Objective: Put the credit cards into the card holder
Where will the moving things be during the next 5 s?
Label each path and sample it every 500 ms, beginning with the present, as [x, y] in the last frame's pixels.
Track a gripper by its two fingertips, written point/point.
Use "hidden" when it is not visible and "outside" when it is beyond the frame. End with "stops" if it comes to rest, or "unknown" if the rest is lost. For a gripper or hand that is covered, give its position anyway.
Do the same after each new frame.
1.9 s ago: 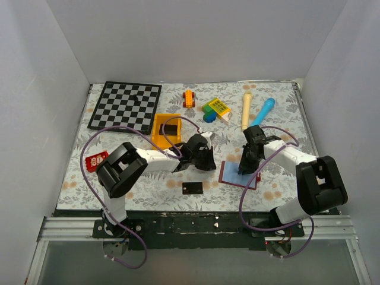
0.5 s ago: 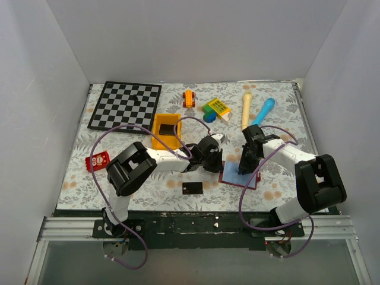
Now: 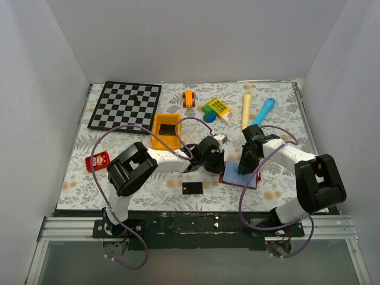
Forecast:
robot's left gripper: [225, 171]/[226, 171] [231, 172]/[231, 172] [234, 170]/[234, 171] [235, 172]/[236, 173] [239, 169]/[240, 169] [241, 172]/[242, 173] [241, 174]/[241, 174] stops
robot's right gripper: [239, 172]/[242, 173] [237, 171]/[242, 173] [237, 167]/[244, 170] [239, 164]/[246, 167] [239, 163]/[247, 166] [242, 168]/[248, 170] [246, 170]/[249, 172] [249, 172]/[249, 173] [247, 173]/[251, 175] [254, 170]/[254, 170] [249, 176]/[249, 176]

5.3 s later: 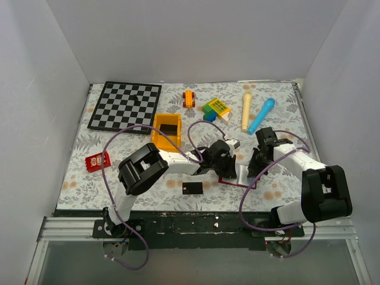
robot's right gripper: [249, 175]/[249, 175] [247, 174]/[247, 174] [242, 171]/[242, 171] [245, 170]/[245, 170] [247, 173]/[247, 173] [250, 173]/[250, 173] [249, 173]/[249, 173] [244, 172]/[244, 172] [239, 167]/[239, 167] [245, 170]/[246, 170] [247, 170]/[252, 172]

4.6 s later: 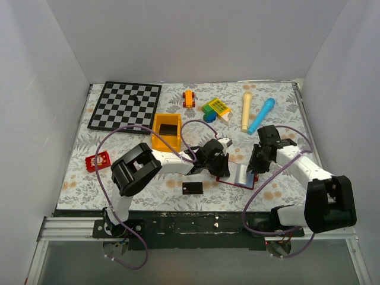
robot's left gripper: [229, 175]/[230, 175] [229, 175]/[230, 175] [229, 175]/[230, 175] [229, 175]/[230, 175] [229, 175]/[230, 175] [229, 175]/[230, 175] [223, 174]/[224, 174] [220, 173]/[220, 173] [218, 167]/[218, 167] [225, 162]/[226, 162] [226, 161]/[226, 162]
robot's right gripper: [247, 170]/[251, 172] [245, 170]/[252, 174] [241, 172]/[249, 175] [238, 169]/[246, 173] [236, 164]/[240, 166] [237, 166]/[237, 166] [233, 164]/[233, 165] [224, 159]/[230, 162] [222, 162]/[228, 166] [238, 159]/[244, 162] [245, 170]/[245, 170]

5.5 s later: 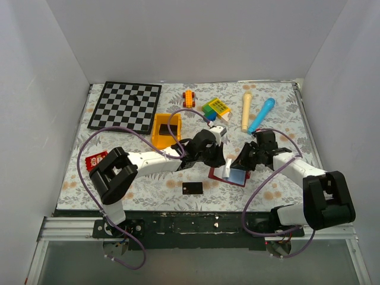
robot's left gripper: [225, 162]/[226, 163] [223, 164]/[224, 164] [220, 165]/[221, 165] [218, 164]/[218, 164] [219, 164]/[220, 164] [221, 172]/[222, 173] [221, 174]/[221, 174] [221, 174]/[222, 174] [217, 168]/[218, 169] [215, 169]/[215, 169] [213, 172]/[213, 172]
robot's right gripper: [231, 166]/[231, 166] [226, 162]/[227, 163] [223, 159]/[226, 160] [219, 156]/[223, 159] [216, 156]/[220, 159] [216, 157]/[221, 160] [223, 153]/[227, 155] [234, 172]/[234, 172] [238, 173]/[238, 173] [240, 171]/[240, 171] [241, 168]/[241, 168]

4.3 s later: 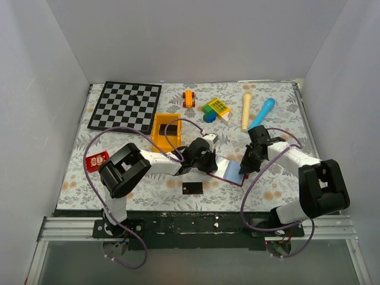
robot's left gripper: [216, 168]/[216, 168] [212, 171]/[213, 171] [212, 173]/[213, 173] [216, 168]/[217, 168] [223, 161]/[224, 161] [220, 163]/[221, 163] [213, 166]/[214, 166] [216, 157]/[218, 158] [206, 157]/[211, 158] [181, 151]/[187, 152] [165, 130]/[172, 129]
robot's right gripper: [240, 172]/[240, 172] [240, 169]/[240, 169] [240, 163]/[240, 163] [238, 159]/[238, 159] [237, 162]/[237, 162] [237, 165]/[237, 165] [237, 165]/[237, 165] [237, 162]/[237, 162] [234, 161]/[237, 162] [228, 163]/[230, 163] [214, 167]/[215, 168]

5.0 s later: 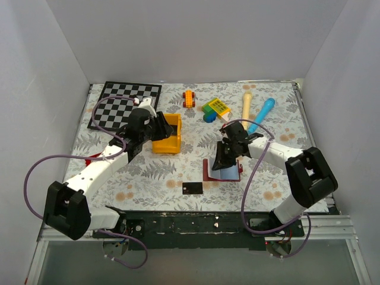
robot's left gripper: [165, 130]/[172, 129] [166, 133]/[173, 132] [166, 135]/[174, 134] [169, 130]/[177, 129] [215, 143]/[220, 145] [222, 154]/[224, 155] [223, 167]/[224, 168] [214, 169]/[216, 170] [210, 167]/[211, 167] [210, 167]/[211, 167] [207, 168]/[208, 168]
robot's right gripper: [213, 168]/[214, 168] [212, 171]/[213, 172] [211, 160]/[213, 161] [226, 159]/[228, 159] [230, 166]/[230, 166] [230, 167]/[230, 167] [230, 167]/[230, 167] [230, 169]/[230, 169] [231, 169]/[231, 169] stops

